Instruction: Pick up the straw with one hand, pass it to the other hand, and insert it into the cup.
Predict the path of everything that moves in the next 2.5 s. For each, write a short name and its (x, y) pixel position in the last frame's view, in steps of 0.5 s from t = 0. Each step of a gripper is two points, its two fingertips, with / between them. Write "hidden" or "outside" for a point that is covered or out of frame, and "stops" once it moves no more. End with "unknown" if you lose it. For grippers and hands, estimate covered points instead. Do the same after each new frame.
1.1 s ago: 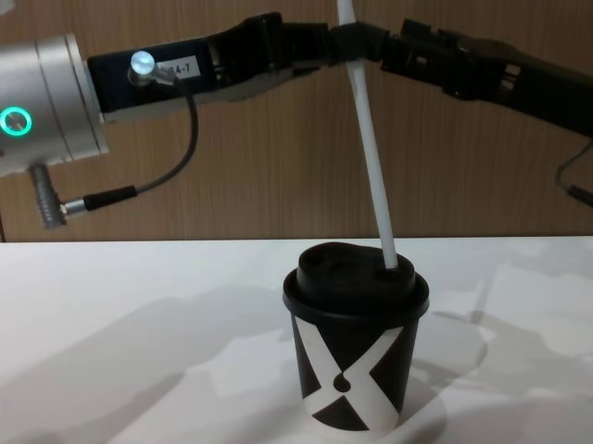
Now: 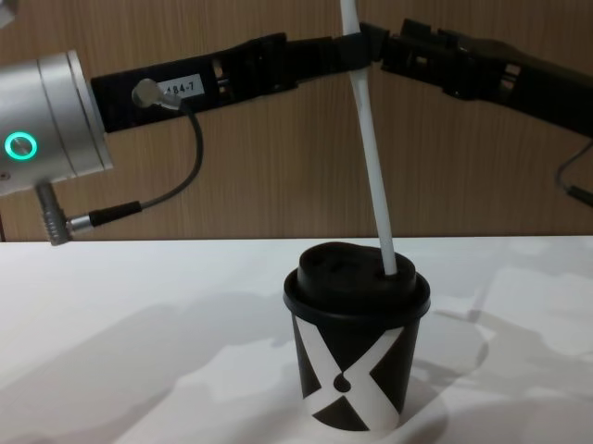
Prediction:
white straw: (365, 120) (372, 160) (380, 200) (385, 232) stops
left gripper: (369, 51)/(364, 55) (377, 59)/(371, 63) (385, 68)/(379, 72) (391, 72)/(382, 77) (385, 62)/(366, 70) (352, 59)/(333, 68)

